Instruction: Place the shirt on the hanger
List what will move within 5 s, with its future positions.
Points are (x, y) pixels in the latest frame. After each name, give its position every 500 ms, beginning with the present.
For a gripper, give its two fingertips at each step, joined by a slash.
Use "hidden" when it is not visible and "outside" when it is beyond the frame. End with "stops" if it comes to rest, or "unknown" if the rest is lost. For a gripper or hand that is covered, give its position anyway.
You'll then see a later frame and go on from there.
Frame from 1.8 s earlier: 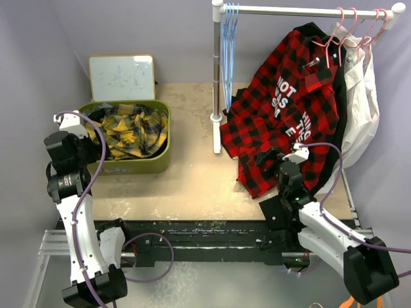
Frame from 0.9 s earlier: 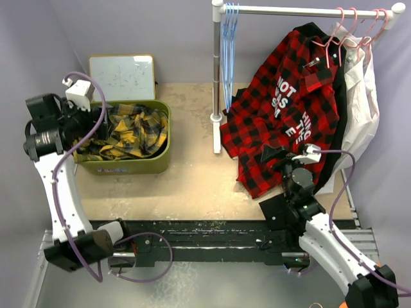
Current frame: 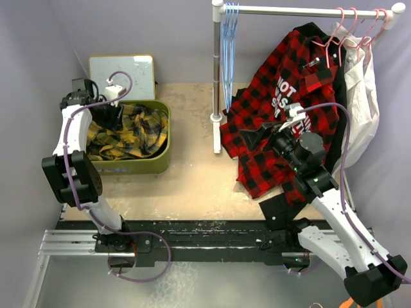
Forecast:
yellow plaid shirt: (123, 133) (124, 131) (130, 121) (130, 123) (131, 124) (131, 125) (142, 125) (155, 137) (164, 140) (167, 139) (168, 138)
light blue wire hanger: (232, 55) (232, 55) (230, 54) (238, 55) (243, 55) (240, 55) (232, 55) (231, 55) (234, 54) (237, 55) (241, 55)
robot's left gripper: (117, 125)/(123, 128) (131, 114)/(131, 114) (123, 81)/(123, 81) (123, 81)/(123, 81) (128, 85)/(128, 85) (130, 89)/(130, 89) (171, 88)/(171, 88) (182, 99)/(192, 110) (141, 103)/(155, 130) (149, 144)/(153, 168) (154, 147)/(154, 147)
robot's right gripper: (241, 130)/(260, 123) (211, 133)/(226, 113) (173, 118)/(184, 99) (174, 137)/(184, 113) (178, 155)/(185, 131) (160, 141)/(161, 136) (182, 85)/(182, 85) (210, 143)/(210, 143) (221, 131)/(221, 131) stops

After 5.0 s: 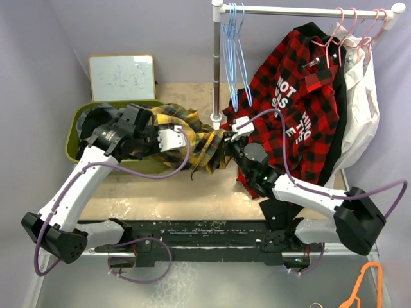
yellow plaid shirt: (168, 138) (166, 121) (169, 126) (173, 139) (178, 152) stops
robot's left gripper: (154, 148)/(154, 148) (143, 97)/(143, 97) (129, 21)/(129, 21) (128, 11)/(128, 11) (152, 133)/(152, 133) (163, 118)/(163, 118) (160, 116)/(160, 116) (154, 114)/(154, 114) (152, 111)/(152, 111) (143, 107)/(159, 115) (133, 98)/(154, 109)
robot's right gripper: (223, 131)/(223, 131) (225, 89)/(225, 89) (243, 20)/(243, 20) outside (217, 143)/(217, 143) (207, 145)/(207, 145) (215, 144)/(215, 144) (224, 144)/(224, 144) (223, 150)/(238, 150) (253, 106)/(277, 100) (243, 64)/(258, 64)

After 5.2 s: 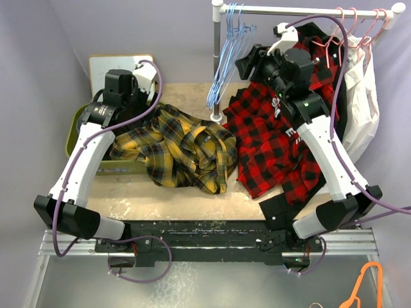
light blue wire hanger: (232, 55) (229, 54) (229, 53) (230, 53) (234, 53) (241, 54) (244, 54) (256, 50) (273, 64) (280, 131) (259, 171)
robot's left gripper: (130, 98)/(152, 109) (131, 100)/(152, 111) (131, 101)/(152, 112) (130, 101)/(151, 112) (130, 102)/(151, 113) (130, 102)/(151, 113) (128, 101)/(150, 113) (140, 106)/(159, 119) (181, 126)/(192, 145) (187, 129)/(197, 142) (193, 127)/(194, 128)
robot's right gripper: (238, 61)/(252, 61) (228, 58)/(241, 58) (222, 59)/(236, 59) (220, 57)/(232, 57) (226, 61)/(235, 61) (236, 64)/(245, 64) (241, 75)/(252, 75) (253, 72)/(253, 72) (276, 90)/(276, 90) (283, 163)/(283, 163) (271, 204)/(271, 204)

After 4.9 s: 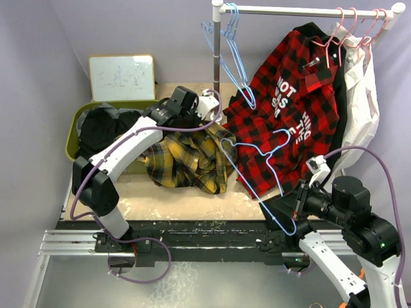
light blue wire hanger: (261, 173) (244, 157) (230, 154) (251, 155) (241, 166) (225, 154) (214, 145) (212, 142) (194, 137) (191, 135) (188, 135)
robot's left gripper: (192, 129)/(192, 130) (194, 129)/(196, 131) (189, 120)/(192, 123) (190, 127)/(201, 144) (193, 137)/(193, 137) (196, 132)/(196, 132) (188, 127)/(188, 127) (174, 110)/(174, 110) (182, 116)/(182, 116) (163, 111)/(178, 130) (176, 103)/(176, 127)
robot's right gripper: (273, 202)/(273, 202) (257, 185)/(257, 185) (236, 172)/(236, 172) (263, 183)/(263, 183) (254, 192)/(254, 192) (235, 174)/(235, 174) (221, 164)/(221, 164) (223, 165)/(223, 165) (204, 154)/(204, 154) (202, 154)/(202, 154) (200, 156)/(200, 156)

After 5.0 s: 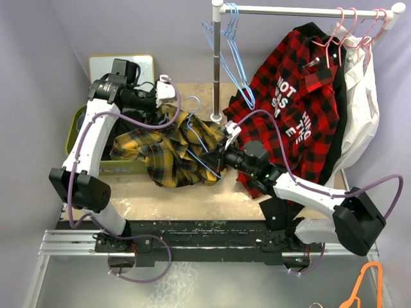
yellow plaid shirt: (171, 147) (171, 147) (172, 147) (172, 146) (173, 144) (172, 143) (172, 144) (173, 144) (174, 141) (173, 127) (161, 107)
light blue wire hanger: (188, 135) (188, 135) (190, 135) (189, 127) (185, 119) (182, 118) (178, 125) (173, 125) (182, 119) (167, 92) (136, 70)
robot's left gripper: (174, 102)/(176, 125) (181, 108)/(178, 123) (187, 119)/(186, 121) (185, 116)/(185, 116) (177, 111)/(177, 111) (174, 113)/(174, 113) (170, 118)/(170, 118) (165, 120)/(165, 120) (180, 114)/(180, 114) (168, 93)/(168, 93) (122, 62)/(122, 62)
robot's right gripper: (200, 156)/(200, 156) (201, 155)/(201, 155) (202, 154)/(202, 154) (202, 145)/(213, 138) (228, 153)/(245, 141) (216, 162)/(227, 156) (231, 144)/(231, 144) (241, 138)/(241, 138) (226, 138)/(226, 138) (170, 111)/(170, 111) (147, 83)/(147, 83)

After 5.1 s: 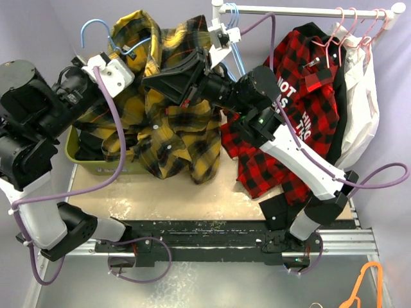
yellow plaid shirt: (158, 103) (162, 138) (166, 151) (165, 155) (165, 155) (166, 155) (169, 155) (176, 160) (183, 164) (192, 164) (200, 153)
light blue wire hanger: (130, 66) (152, 106) (160, 131) (165, 146) (170, 149) (172, 148) (177, 147) (195, 154) (213, 160) (246, 160) (262, 136)
robot's left gripper: (116, 60)/(116, 60) (144, 103)/(144, 103) (154, 128)/(154, 128) (162, 142)/(162, 142) (167, 144)/(167, 144) (169, 143)/(169, 143) (171, 142)/(171, 142) (164, 125)/(164, 140) (158, 106)/(163, 138) (104, 59)/(137, 71) (90, 63)/(125, 69)
robot's right gripper: (143, 79)/(143, 79) (160, 147)/(160, 147) (217, 158)/(231, 128) (210, 176)/(215, 151) (202, 164)/(203, 157) (201, 159)/(201, 156) (196, 156)/(196, 156) (210, 163)/(210, 163) (231, 179)/(231, 179) (254, 177)/(254, 177) (273, 147)/(273, 147)

